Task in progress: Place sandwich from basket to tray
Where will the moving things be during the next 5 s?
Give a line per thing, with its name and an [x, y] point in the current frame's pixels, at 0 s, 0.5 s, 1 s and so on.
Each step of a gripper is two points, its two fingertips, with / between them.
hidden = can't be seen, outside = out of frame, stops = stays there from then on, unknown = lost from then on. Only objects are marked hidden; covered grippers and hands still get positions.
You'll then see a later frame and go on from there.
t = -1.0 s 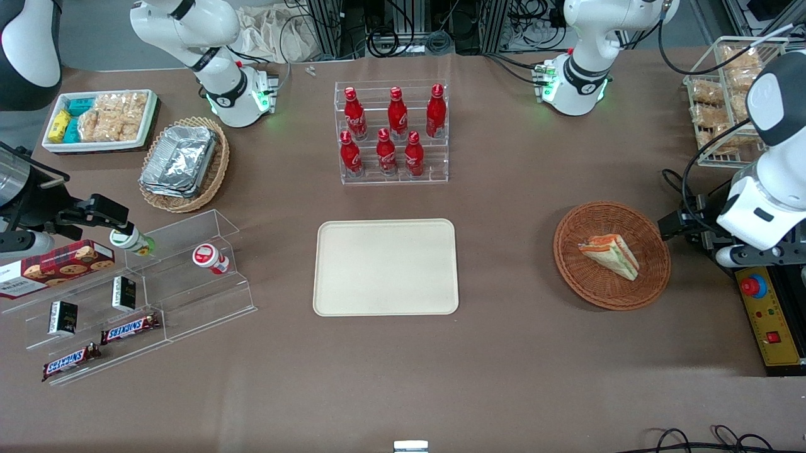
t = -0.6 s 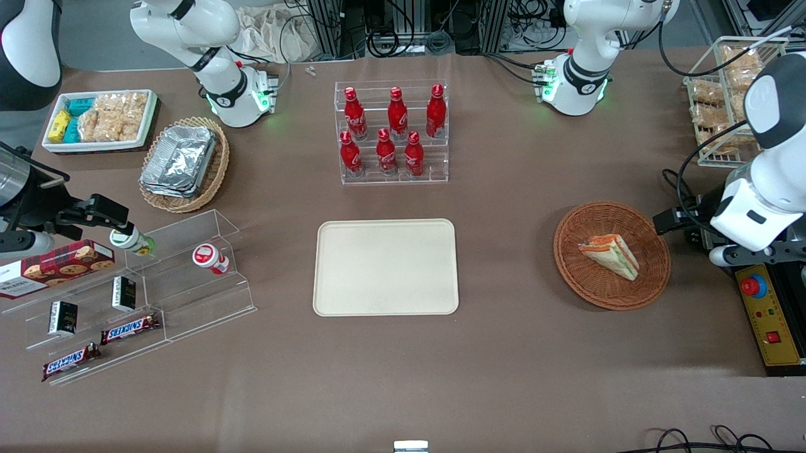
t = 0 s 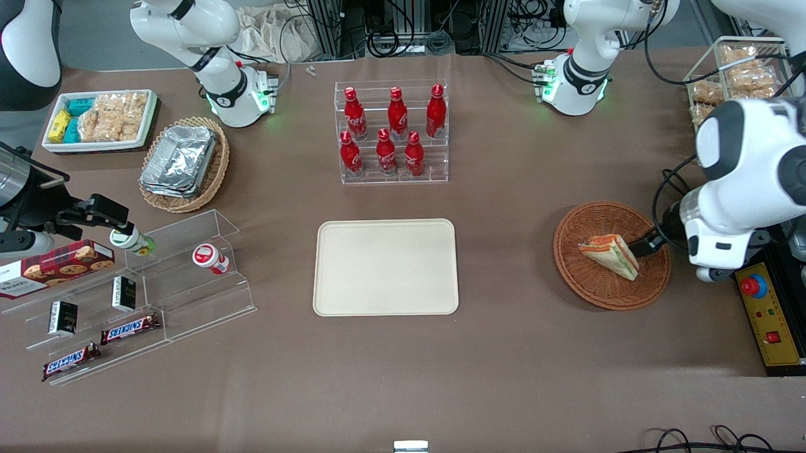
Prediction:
wrapped triangular sandwich: [611, 255] [611, 255] [611, 255] [611, 255] [611, 256] [607, 256] [579, 255] [551, 253] [522, 253] [479, 262] [441, 269]
gripper: [635, 249]/[666, 223] [621, 261]/[638, 230] [618, 259]/[632, 228] [614, 260]/[626, 229] [610, 267]/[620, 237] [613, 265]/[616, 252] [624, 264]/[626, 257] [619, 255]/[624, 248] [502, 248]/[510, 244] [434, 255]/[441, 254] [436, 262]/[443, 261]

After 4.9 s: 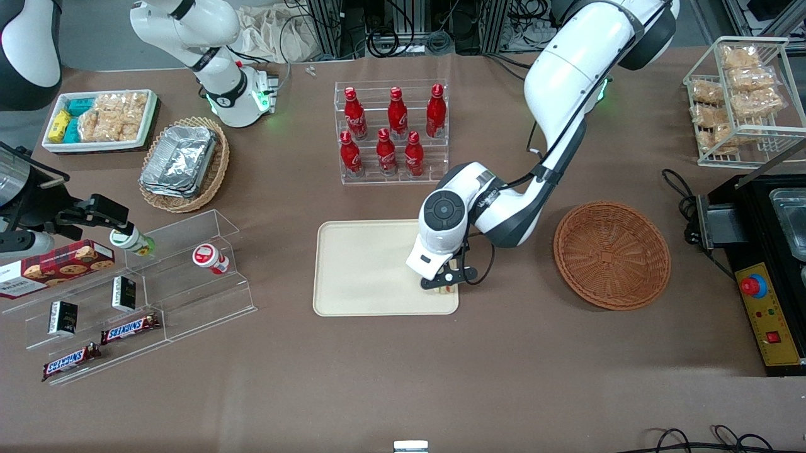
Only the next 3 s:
gripper: [436, 261]/[443, 260] [426, 262]/[438, 260] [415, 263]/[447, 258] [432, 270]/[469, 262] [536, 243]/[583, 233] [628, 234]/[676, 228] [660, 221]/[710, 222]

